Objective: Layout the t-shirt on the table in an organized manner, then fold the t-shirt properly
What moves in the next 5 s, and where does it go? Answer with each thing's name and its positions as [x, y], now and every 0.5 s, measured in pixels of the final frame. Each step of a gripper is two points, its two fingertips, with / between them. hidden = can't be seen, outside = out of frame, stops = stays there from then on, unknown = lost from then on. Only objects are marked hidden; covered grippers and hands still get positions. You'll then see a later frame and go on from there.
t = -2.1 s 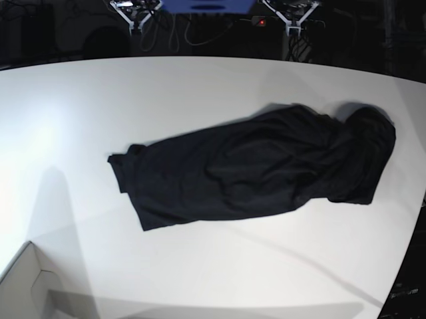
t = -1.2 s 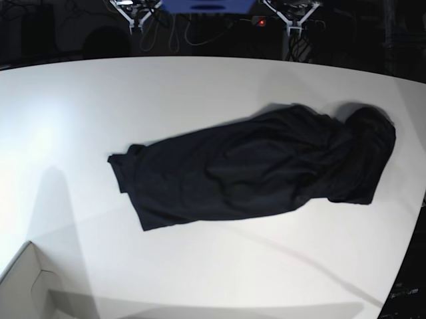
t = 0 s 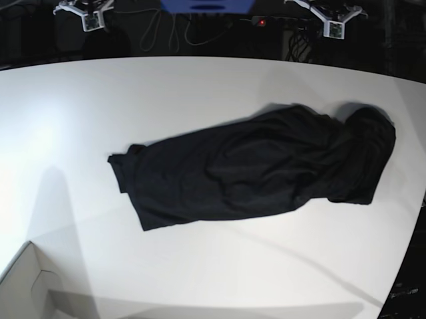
robot's left gripper: [314, 33]/[314, 33] [360, 63]/[359, 63] [414, 93]/[402, 103] [398, 112]/[387, 123] [389, 113]/[381, 123] [407, 101]/[407, 101] [407, 105]/[400, 114] [396, 113]/[382, 129] [392, 117]/[387, 123] [392, 117]/[388, 121] [405, 132]/[405, 132]
robot's right gripper: [109, 25]/[108, 25] [102, 64]/[101, 64] [138, 83]/[119, 87] [140, 91]/[120, 95] [139, 90]/[118, 95] [139, 87]/[119, 91] [139, 92]/[120, 96] [163, 88]/[144, 98] [163, 98]/[144, 108] [176, 137]/[157, 149] [218, 143]/[200, 159]

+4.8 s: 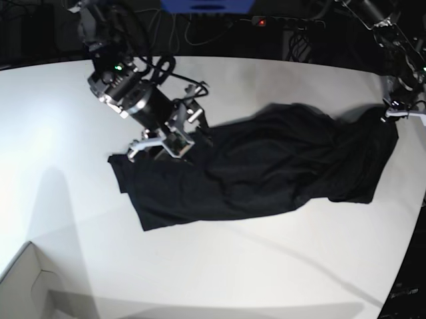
black t-shirt: [258, 167] [260, 169] [260, 174] [261, 175] [262, 175] [262, 175] [262, 158] [264, 148] [265, 144] stops
robot's left gripper: [392, 119]/[391, 120] [418, 161]/[418, 161] outside [414, 169]/[414, 169] [420, 141]/[410, 154] [423, 118]/[414, 132] [405, 114]/[397, 127] [383, 111]/[374, 124] [383, 115]/[373, 129] [348, 123]/[337, 135] [354, 132]/[348, 141]
robot's right gripper: [213, 141]/[195, 157] [197, 139]/[179, 153] [151, 127]/[132, 137] [145, 123]/[126, 133] [163, 141]/[145, 152] [159, 141]/[148, 147] [160, 111]/[159, 111] [194, 73]/[193, 73] [177, 76]/[163, 87] [169, 99]/[155, 110] [179, 143]/[155, 162]

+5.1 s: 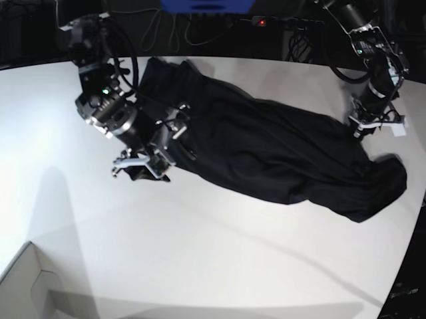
black t-shirt: [265, 143] [265, 143] [265, 143] [256, 149] [227, 160] [211, 167] [198, 174] [200, 174] [208, 175] [216, 176] [240, 167]
robot's left gripper: [354, 133]/[350, 138] [351, 136]/[347, 141] [354, 134]/[354, 134] [371, 148]/[371, 148] [378, 164]/[378, 165] [367, 196]/[367, 196] [368, 201]/[361, 207] [338, 172]/[327, 183] [271, 163]/[254, 170] [345, 167]/[328, 177] [395, 211]/[380, 222]
robot's right gripper: [189, 153]/[166, 172] [218, 175]/[198, 191] [229, 176]/[213, 187] [180, 196]/[179, 196] [116, 181]/[115, 181] [84, 223]/[83, 223] [79, 223]/[64, 225] [92, 172]/[71, 176] [146, 106]/[126, 113] [215, 90]/[197, 101] [250, 86]/[232, 102]

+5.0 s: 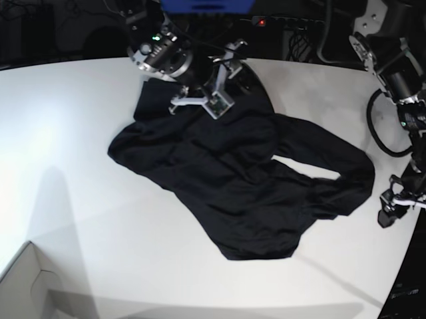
black t-shirt: [240, 167] [240, 166] [239, 165] [239, 165] [258, 165] [307, 166] [342, 166] stops
robot's left gripper: [395, 211]/[380, 222] [310, 133]/[294, 139] [275, 118]/[255, 120] [252, 104]/[243, 104] [297, 119]/[296, 119] [389, 145]/[388, 145] [424, 178]/[423, 179] [411, 163]/[410, 163] [410, 149]/[410, 150] [403, 140]/[402, 141] [396, 136]/[396, 137]
robot's right gripper: [250, 86]/[232, 102] [185, 113]/[164, 124] [181, 113]/[160, 124] [178, 115]/[157, 127] [178, 124]/[157, 136] [179, 128]/[158, 140] [192, 128]/[171, 141] [220, 163]/[197, 177] [244, 195]/[223, 205] [248, 196]/[227, 204] [274, 171]/[255, 182]

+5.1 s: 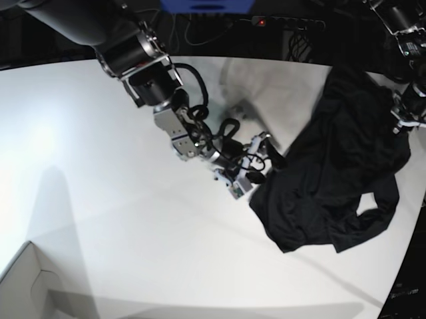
black t-shirt: [339, 164] [296, 175] [252, 185] [262, 185] [279, 181] [279, 181] [279, 181] [280, 179] [267, 189] [253, 203] [241, 197]
robot's left gripper: [391, 138]/[390, 139] [342, 176]/[341, 176] [242, 190]/[241, 189] [256, 172]/[255, 172] [296, 172]/[295, 172] [293, 170]/[292, 170] [294, 170]/[292, 170] [333, 196]/[332, 196] [374, 235]/[373, 235] [365, 248]/[358, 251] [381, 223]/[354, 229]
robot's right gripper: [280, 164]/[262, 176] [237, 181]/[217, 188] [190, 173]/[169, 182] [160, 184]/[138, 189] [198, 164]/[176, 172] [212, 152]/[191, 162] [214, 146]/[213, 147] [158, 175]/[157, 176] [104, 191]/[103, 191] [82, 179]/[81, 179] [82, 180]/[81, 180]

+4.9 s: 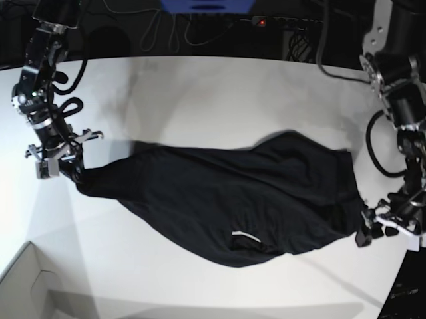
black t-shirt: [241, 197] [242, 197] [243, 196] [247, 201] [250, 200] [242, 201] stops
robot's left gripper: [382, 244]/[356, 251] [360, 153]/[338, 163] [333, 157]/[325, 159] [375, 165]/[375, 165] [378, 191]/[378, 191] [357, 213]/[356, 214] [365, 215]/[350, 226] [378, 174]/[359, 185] [367, 176]/[350, 188] [367, 180]/[354, 191] [369, 192]/[369, 193]
robot's right gripper: [82, 179]/[81, 180] [82, 182]/[81, 183] [90, 182]/[88, 182] [84, 190]/[83, 191] [96, 202]/[95, 202] [97, 214]/[95, 214] [97, 220]/[96, 220] [104, 218]/[102, 218] [106, 214]/[105, 215] [105, 209]/[104, 210] [102, 201]/[101, 202]

